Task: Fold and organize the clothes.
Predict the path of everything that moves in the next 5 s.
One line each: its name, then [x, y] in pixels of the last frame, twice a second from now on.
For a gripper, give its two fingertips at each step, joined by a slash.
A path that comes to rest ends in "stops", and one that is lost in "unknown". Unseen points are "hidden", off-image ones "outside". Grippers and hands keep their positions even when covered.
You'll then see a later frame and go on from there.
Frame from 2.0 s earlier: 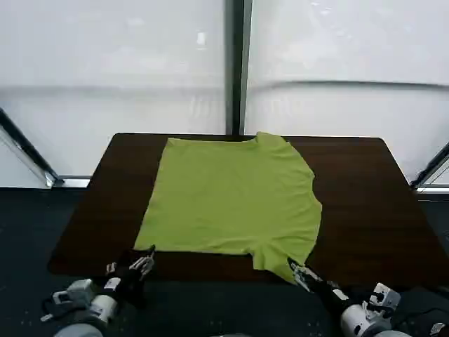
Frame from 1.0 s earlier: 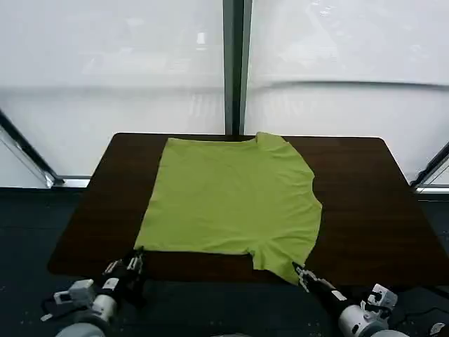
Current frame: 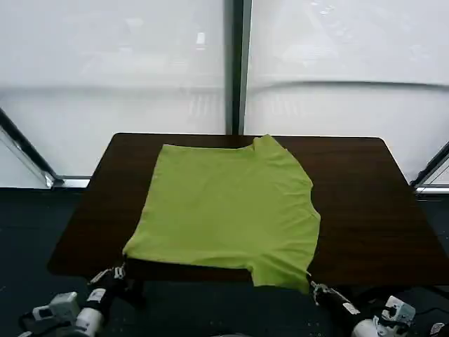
lime green T-shirt: [226, 212] [230, 198] [231, 188] [231, 185] [231, 184] [231, 184] [231, 184] [231, 184] [233, 186] stops
left gripper: [123, 255]/[126, 254] [132, 227]/[134, 226] [135, 197]/[137, 196] [140, 192]/[142, 192] [138, 192]/[145, 190] [128, 203]/[149, 199] [129, 213]/[151, 209] [140, 217]/[146, 216] [138, 219]/[141, 219] [133, 218]/[150, 214] [140, 217]/[147, 216]
right gripper: [307, 275]/[309, 275] [315, 239]/[317, 239] [314, 212]/[316, 211] [310, 191]/[312, 190] [297, 189]/[308, 191] [302, 206]/[324, 206] [304, 218]/[327, 215] [311, 223]/[318, 221] [317, 226]/[320, 225] stops

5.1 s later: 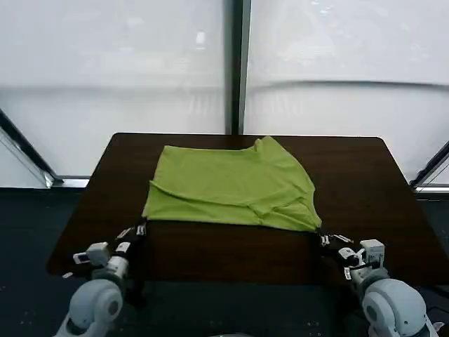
lime green T-shirt: [233, 187] [227, 195] [224, 201] [221, 207] [218, 211] stops
left gripper: [142, 217]/[146, 216] [130, 225]/[132, 224] [122, 223]/[132, 223] [115, 221]/[133, 222] [114, 213]/[136, 214] [138, 178]/[152, 176] [152, 162]/[158, 165] [152, 168]/[158, 167] stops
right gripper: [316, 230]/[319, 229] [319, 234]/[321, 232] [319, 222]/[330, 219] [319, 210]/[339, 205] [315, 194]/[340, 188] [293, 162]/[310, 161] [273, 169]/[281, 168] [270, 170]/[277, 168] stops

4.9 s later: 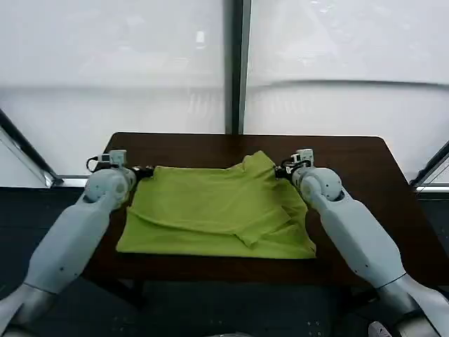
lime green T-shirt: [218, 211] [217, 211] [218, 210] [217, 217] [217, 225] stops
left gripper: [154, 170]/[156, 168] [147, 166]/[149, 164] [140, 170]/[142, 168] [139, 182]/[141, 180] [131, 200]/[134, 198] [130, 209]/[134, 207] [116, 212]/[133, 212] [110, 205]/[135, 205] [120, 194]/[143, 194] [136, 195]/[157, 193] [137, 197]/[160, 194]
right gripper: [273, 169]/[276, 168] [273, 166]/[275, 164] [281, 159]/[284, 157] [291, 182]/[294, 180] [297, 207]/[300, 205] [295, 217]/[300, 216] [290, 216]/[303, 212] [293, 206]/[315, 201] [295, 200]/[319, 197] [290, 200]/[307, 199] [296, 199]/[304, 199]

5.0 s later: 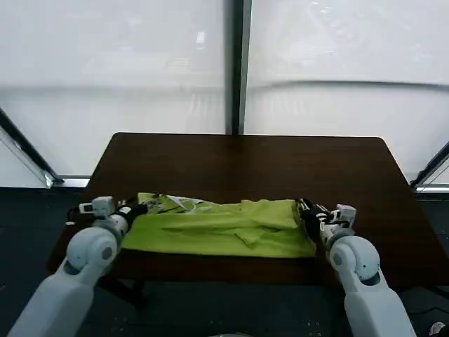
lime green T-shirt: [217, 227] [217, 227] [217, 227] [219, 224] [220, 223] [220, 223] [220, 223] [220, 223] [221, 223] [217, 223] [176, 217]
left gripper: [137, 197]/[160, 194] [145, 196]/[152, 194] [141, 192]/[144, 191] [138, 190]/[141, 189] [121, 193]/[145, 192] [135, 205]/[145, 202] [141, 214]/[148, 209] [146, 218]/[155, 212] [152, 218]/[156, 215] [145, 216]/[147, 215] [98, 205]/[102, 203]
right gripper: [296, 199]/[304, 199] [298, 201]/[302, 200] [301, 202]/[304, 201] [303, 198]/[308, 196] [299, 187]/[323, 187] [311, 191]/[339, 189] [314, 194]/[343, 191] [314, 194]/[342, 191] [312, 193]/[341, 190] [310, 190]/[338, 188] [308, 187]/[335, 185]

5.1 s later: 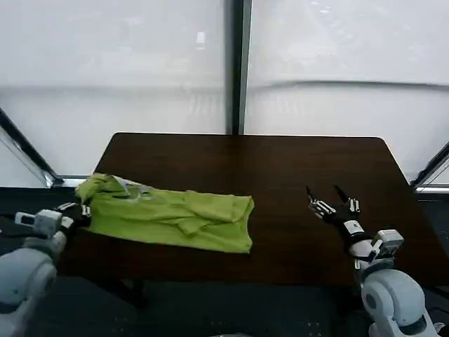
lime green T-shirt: [166, 216] [174, 217] [191, 218] [199, 218] [205, 219] [209, 220] [212, 221] stops
left gripper: [87, 203]/[91, 200] [125, 209]/[128, 206] [178, 207]/[181, 205] [208, 210]/[210, 208] [220, 211]/[223, 209] [227, 212]/[234, 211] [235, 217]/[249, 216] [234, 219]/[255, 220] [203, 210]/[229, 211] [182, 205]/[209, 206] [174, 205]/[200, 206]
right gripper: [307, 186]/[335, 185] [314, 189]/[344, 188] [328, 192]/[359, 192] [337, 194]/[369, 195] [336, 196]/[369, 197] [332, 197]/[364, 198] [326, 198]/[358, 198] [313, 199]/[344, 198] [273, 204]/[300, 195] [255, 206]/[280, 193] [269, 202]/[295, 192]

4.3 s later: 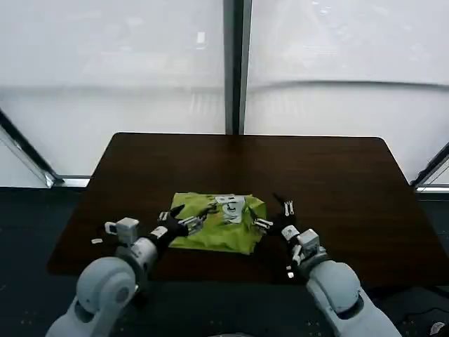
lime green T-shirt: [215, 223] [215, 223] [215, 223] [215, 223] [215, 223] [215, 223] [215, 223] [216, 223] [207, 221] [182, 215] [157, 210]
left gripper: [184, 205]/[213, 206] [177, 205]/[204, 206] [170, 204]/[194, 206] [163, 205]/[185, 207] [158, 209]/[180, 208] [159, 210]/[180, 207] [162, 211]/[181, 207] [170, 212]/[180, 209] [176, 210]/[180, 209] [178, 206]/[181, 204] [179, 201]/[183, 199]
right gripper: [249, 207]/[274, 193] [263, 204]/[289, 192] [277, 200]/[305, 192] [290, 196]/[319, 190] [295, 190]/[326, 185] [294, 189]/[324, 184] [292, 188]/[322, 183] [290, 188]/[321, 183] [288, 188]/[319, 183] [287, 190]/[317, 186] [285, 192]/[315, 188]

